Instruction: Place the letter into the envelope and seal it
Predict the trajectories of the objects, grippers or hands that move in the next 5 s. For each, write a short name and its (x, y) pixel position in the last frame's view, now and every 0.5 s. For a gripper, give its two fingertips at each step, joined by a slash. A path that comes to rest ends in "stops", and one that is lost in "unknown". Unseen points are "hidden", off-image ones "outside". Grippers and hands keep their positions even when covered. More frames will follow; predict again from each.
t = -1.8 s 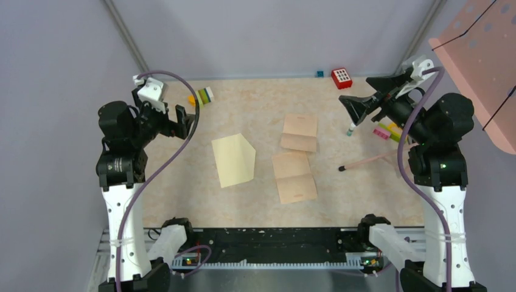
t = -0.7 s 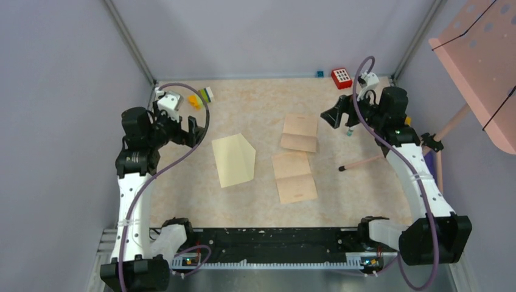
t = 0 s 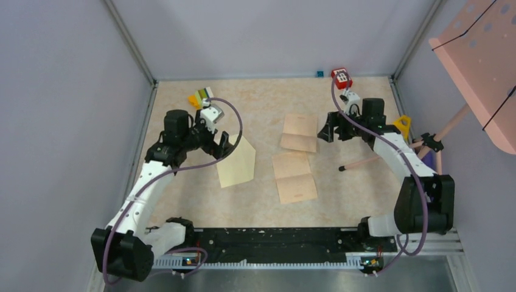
robot's left gripper: (217, 131)/(233, 146) (226, 132)/(242, 146) (232, 126)/(247, 141) (246, 151)/(257, 164) (260, 164)/(270, 173) (266, 171)/(275, 177) (272, 170)/(280, 175) (272, 170)/(281, 175) (273, 170)/(281, 176) (273, 170)/(281, 176) (266, 167)/(272, 172)
robot's right gripper: (319, 135)/(334, 131) (314, 143)/(328, 146) (309, 143)/(321, 149) (305, 154)/(317, 156) (300, 163)/(313, 162) (298, 163)/(309, 162) (296, 164)/(307, 164) (295, 165)/(304, 166) (296, 166)/(303, 166) (300, 167)/(303, 167) (302, 159)/(302, 159)

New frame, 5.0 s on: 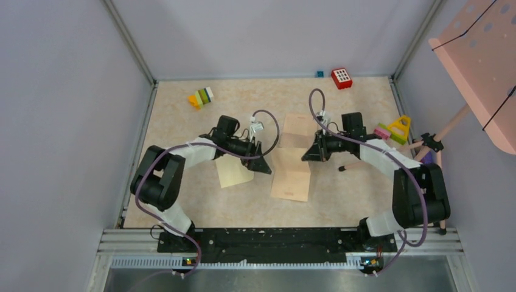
peach and cream letter sheet: (291, 173) (290, 136) (287, 127) (286, 123) (282, 135) (281, 154) (281, 160) (281, 155) stops
robot's left gripper: (266, 165)/(271, 171) (256, 129)/(257, 145) (262, 129)/(260, 147) (266, 139)/(266, 139) (264, 139)/(264, 139) (261, 151)/(261, 151) (264, 156)/(264, 156) (263, 150)/(262, 157) (243, 107)/(248, 131) (278, 124)/(279, 146) (285, 144)/(285, 144)
robot's right gripper: (301, 158)/(302, 158) (305, 128)/(305, 128) (306, 115)/(306, 115) (307, 111)/(307, 111) (309, 136)/(308, 114) (306, 133)/(306, 111) (292, 151)/(291, 133) (293, 151)/(293, 150) stops

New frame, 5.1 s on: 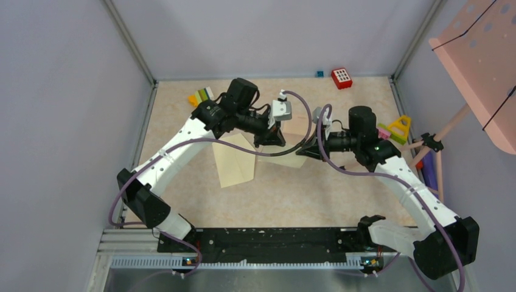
robot's left gripper: (285, 144)/(285, 144) (278, 140)/(279, 141) (268, 137)/(268, 137) (260, 126)/(264, 149) (266, 135)/(270, 156) (273, 147)/(273, 147) (272, 151)/(272, 151) (274, 154)/(274, 154) (274, 154)/(274, 154) (273, 147)/(275, 161) (278, 148)/(278, 150)
robot's right gripper: (296, 152)/(296, 151) (296, 151)/(296, 150) (296, 150)/(296, 150) (296, 150)/(296, 149) (297, 149)/(297, 148) (300, 143)/(300, 143) (295, 149)/(296, 138) (284, 146)/(284, 139) (283, 146)/(283, 145) stops

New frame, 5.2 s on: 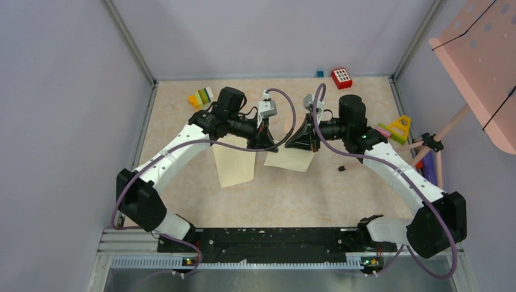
peach and cream letter sheet: (289, 157) (287, 153) (284, 151) (281, 147) (286, 138) (295, 133) (302, 132) (299, 137) (297, 141) stops
robot's left gripper: (278, 149)/(278, 149) (274, 145)/(274, 145) (272, 145)/(272, 145) (266, 141)/(266, 141) (271, 131)/(271, 131) (284, 124)/(284, 124) (292, 126)/(292, 126) (289, 130)/(289, 130) (282, 134)/(289, 134) (276, 132)/(287, 133) (275, 131)/(288, 134)
robot's right gripper: (284, 145)/(284, 144) (290, 146)/(290, 146) (302, 145)/(302, 145) (312, 143)/(312, 143) (308, 146)/(312, 134) (321, 117)/(333, 108) (320, 116)/(332, 112) (321, 114)/(333, 109) (315, 119)/(329, 117) (314, 119)/(327, 119) (309, 123)/(322, 123)

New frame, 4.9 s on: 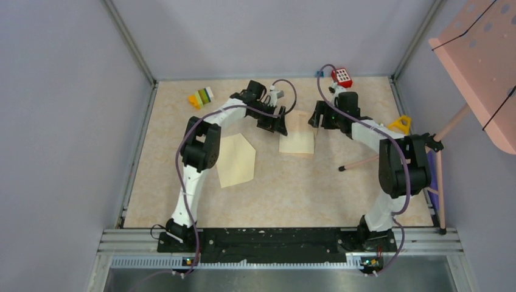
peach and cream letter sheet: (297, 142) (297, 142) (298, 144) (298, 144) (298, 144) (297, 143) (295, 143) (288, 147) stops
peach creased paper sheet: (298, 133) (298, 133) (299, 134) (299, 134) (299, 133) (298, 133) (295, 135) (289, 142) (289, 144) (288, 146) hidden
robot's left gripper: (274, 132)/(287, 134) (277, 130)/(290, 134) (281, 132)/(293, 135) (283, 131)/(295, 133) (281, 129)/(293, 132) (280, 133)/(291, 137) (282, 148)/(293, 151) (283, 146)/(293, 150) (276, 122)/(282, 128) (279, 126)/(286, 130) (277, 154)/(285, 157)
robot's right gripper: (309, 122)/(322, 122) (309, 125)/(322, 126) (307, 125)/(320, 126) (304, 124)/(317, 126) (305, 124)/(318, 125) (302, 121)/(315, 122) (299, 119)/(310, 118) (298, 125)/(306, 122) (297, 132)/(304, 128) (296, 143)/(302, 138) (295, 149)/(301, 144)

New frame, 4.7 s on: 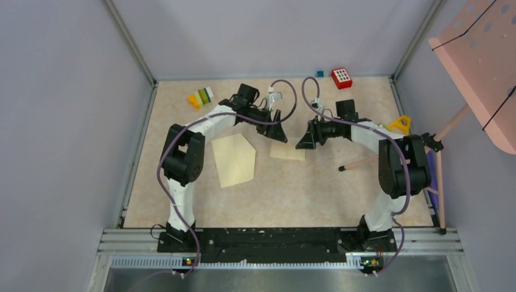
robot's left gripper: (280, 137)/(287, 140) (276, 158)/(284, 160) (277, 155)/(285, 157) (276, 154)/(284, 155) (273, 148)/(281, 150) (272, 147)/(281, 149) (272, 147)/(282, 149) (270, 146)/(281, 147) (272, 146)/(282, 147) stops
robot's right gripper: (296, 147)/(301, 142) (296, 148)/(303, 144) (295, 133)/(305, 132) (295, 134)/(304, 133) (295, 143)/(302, 142) (295, 145)/(302, 146) (304, 146)/(314, 146) (301, 149)/(312, 152) (298, 149)/(307, 155) (296, 148)/(302, 154) (292, 151)/(298, 156)

